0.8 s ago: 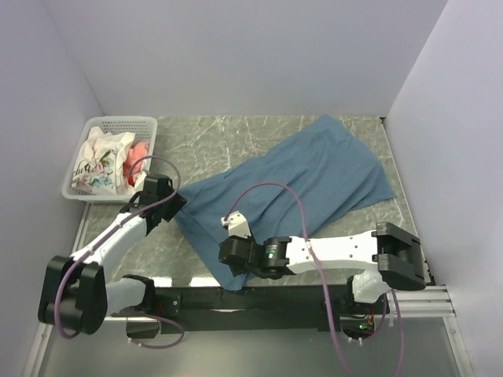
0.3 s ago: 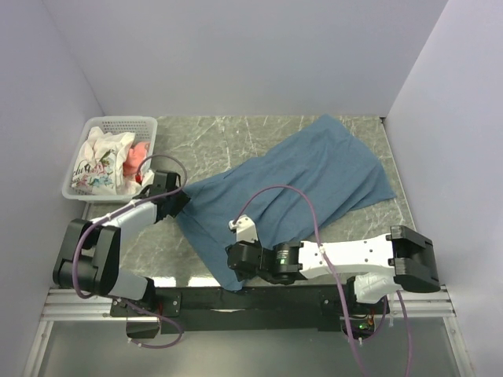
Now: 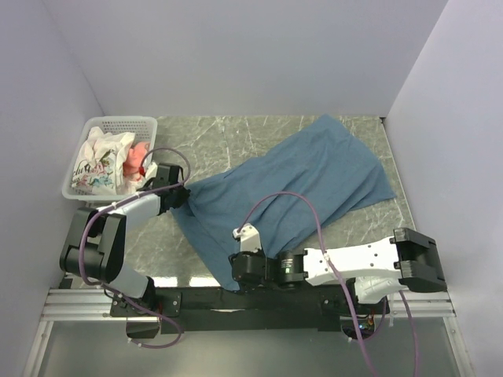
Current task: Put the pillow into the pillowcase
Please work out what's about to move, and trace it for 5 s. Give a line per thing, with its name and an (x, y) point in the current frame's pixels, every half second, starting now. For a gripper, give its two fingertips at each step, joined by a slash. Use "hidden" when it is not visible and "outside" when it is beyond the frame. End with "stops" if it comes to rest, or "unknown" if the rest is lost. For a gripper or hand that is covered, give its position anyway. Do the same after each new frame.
blue pillowcase: (289, 192) (281, 191) (277, 191) (277, 191) (279, 189) (264, 196) (257, 200) (254, 200) (252, 202) stops
robot's left gripper: (186, 197)/(187, 196) (168, 181)/(168, 181) (156, 168)/(156, 168) (157, 170)/(157, 170) (158, 163)/(158, 163) (158, 151)/(158, 151) (147, 157)/(147, 157) (146, 154)/(146, 154) (135, 153)/(151, 134) (165, 129)/(187, 114) (219, 201)/(245, 199)
robot's right gripper: (237, 276)/(250, 269) (239, 290)/(252, 285) (238, 278)/(253, 276) (210, 291)/(227, 282) (231, 269)/(232, 268) (189, 283)/(189, 283) (187, 290)/(187, 290) (167, 286)/(167, 285) (162, 305)/(178, 284) (200, 263)/(224, 245) (280, 226)/(304, 225)

